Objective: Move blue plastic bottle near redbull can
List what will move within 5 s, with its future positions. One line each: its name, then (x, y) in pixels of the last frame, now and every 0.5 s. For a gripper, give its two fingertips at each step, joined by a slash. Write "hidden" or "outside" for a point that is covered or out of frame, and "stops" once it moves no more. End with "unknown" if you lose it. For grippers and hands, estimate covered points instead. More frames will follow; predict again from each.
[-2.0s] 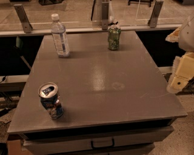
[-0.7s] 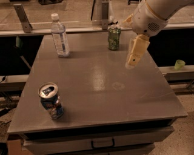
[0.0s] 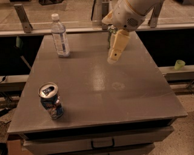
clear plastic water bottle with blue label: (60, 38) (60, 38) (60, 38) (60, 38) (60, 38) (60, 37) (59, 37) (60, 30) (62, 26) (58, 32) (52, 43)
robot gripper: (111, 61)/(103, 21) (99, 59)/(96, 21) (82, 53)/(85, 20) (68, 49)/(76, 20) (57, 47)/(69, 23) (51, 44)/(62, 27) (51, 38)/(57, 30) (51, 33)/(59, 23) (53, 29)/(60, 18) (50, 35)/(57, 24) (43, 48)/(51, 35)

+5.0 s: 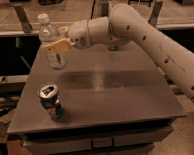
clear plastic water bottle with blue label: (52, 43) (51, 57) (55, 64) (63, 65) (70, 69) (74, 73) (73, 78) (70, 81) (68, 83) stops
robot gripper: (43, 48)/(51, 35) (42, 63)/(50, 48) (47, 72)/(54, 54) (55, 72)/(62, 55) (63, 75)/(69, 58) (69, 79)/(72, 61) (70, 84)/(71, 65) (68, 87)/(67, 68) (66, 91)/(64, 71) (74, 94)/(64, 67) (90, 98)/(64, 58)

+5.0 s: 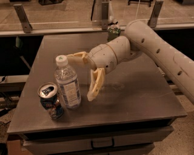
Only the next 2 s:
robot gripper: (90, 98)/(64, 58) (99, 86)/(85, 29) (101, 71)/(112, 0) (110, 59)/(128, 0) (111, 52)/(127, 0)

